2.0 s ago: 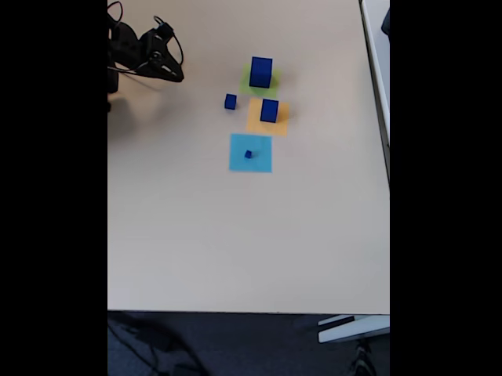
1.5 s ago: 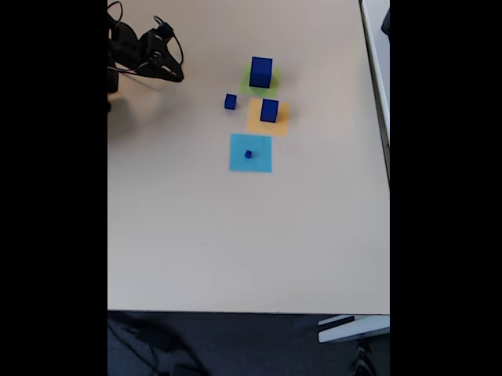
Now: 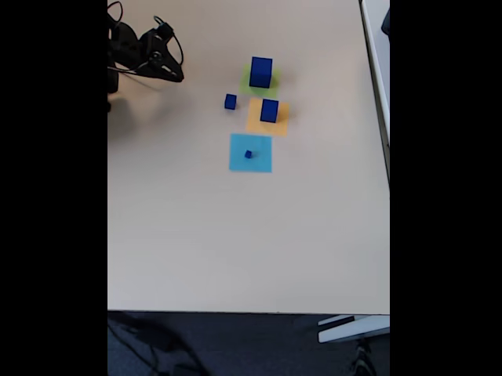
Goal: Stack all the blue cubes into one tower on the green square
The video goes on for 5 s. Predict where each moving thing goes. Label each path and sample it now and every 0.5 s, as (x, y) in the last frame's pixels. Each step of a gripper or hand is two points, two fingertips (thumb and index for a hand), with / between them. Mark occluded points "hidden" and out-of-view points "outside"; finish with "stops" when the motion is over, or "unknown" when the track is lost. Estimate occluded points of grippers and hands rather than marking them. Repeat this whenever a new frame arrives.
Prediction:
small blue cube: (231, 102) (231, 102) (231, 102) (231, 102) (232, 105) (239, 123) (246, 140) (249, 149) stops
human hand: outside outside outside outside outside outside (249, 137)/(249, 157) (248, 136)/(247, 158) (254, 107)/(249, 130) (280, 4)/(274, 13) outside

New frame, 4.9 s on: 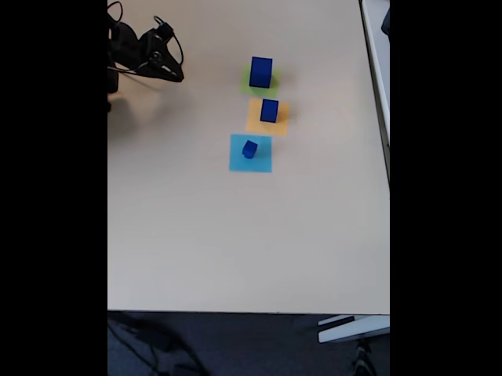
gripper: (180, 84)/(180, 84) (180, 84)/(180, 84) (178, 87)/(178, 87) (177, 99)/(177, 99) (175, 105)/(175, 105) (174, 105)/(174, 105) (175, 104)/(175, 104) (177, 96)/(177, 96) (178, 89)/(178, 89) stops

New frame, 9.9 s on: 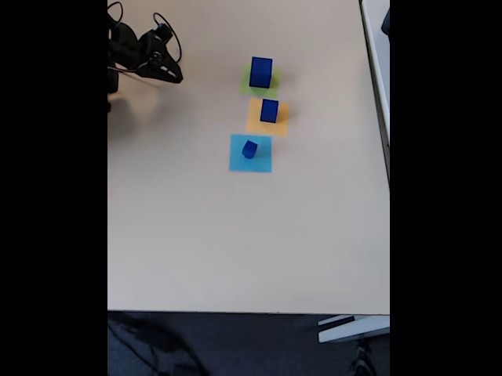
small blue cube: (249, 149) (249, 149) (249, 149) (249, 149) (249, 149) (249, 149) (249, 149) hidden (246, 147) (263, 109) (264, 103)
tiny blue cube: (248, 154) (248, 154) (248, 154) (248, 154) (248, 154) (248, 154) (248, 154) hidden (244, 154) (262, 116) (268, 106)
human hand: outside outside outside outside outside outside (266, 97)/(256, 125) (255, 138)/(252, 160) (250, 137)/(249, 161) (264, 99)/(265, 124) (265, 93)/(266, 116)

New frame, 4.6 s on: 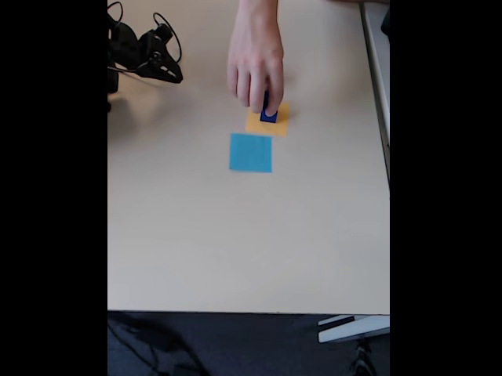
small blue cube: (267, 99) (263, 104) (258, 109) (253, 132) (251, 153) stops
human hand: (268, 89)/(270, 114) (264, 94)/(266, 117) (260, 99)/(261, 119) (257, 121)/(258, 141) (263, 126)/(262, 147) (284, 87)/(276, 110) outside outside outside outside outside
gripper: (178, 85)/(178, 85) (178, 85)/(178, 85) (178, 85)/(178, 85) (178, 85)/(178, 85) (178, 85)/(178, 85) (178, 85)/(178, 85) (178, 85)/(178, 85) (178, 85)/(178, 85) (178, 85)/(178, 85) (198, 73)/(198, 73) (213, 67)/(213, 67)

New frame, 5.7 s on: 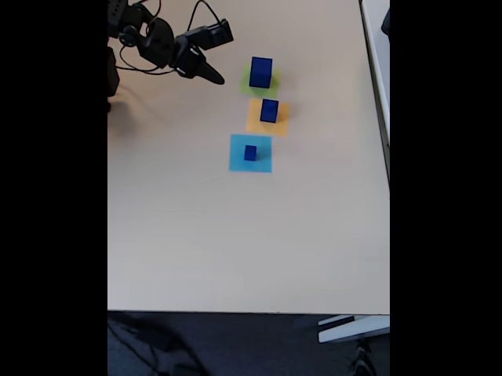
gripper: (226, 84)/(226, 84) (239, 100)/(240, 105) (246, 111)/(248, 118) (243, 123)/(246, 143) (244, 129)/(246, 150) (243, 132)/(247, 153) (248, 133)/(252, 154) (243, 139)/(246, 161) (247, 143)/(250, 164) stops

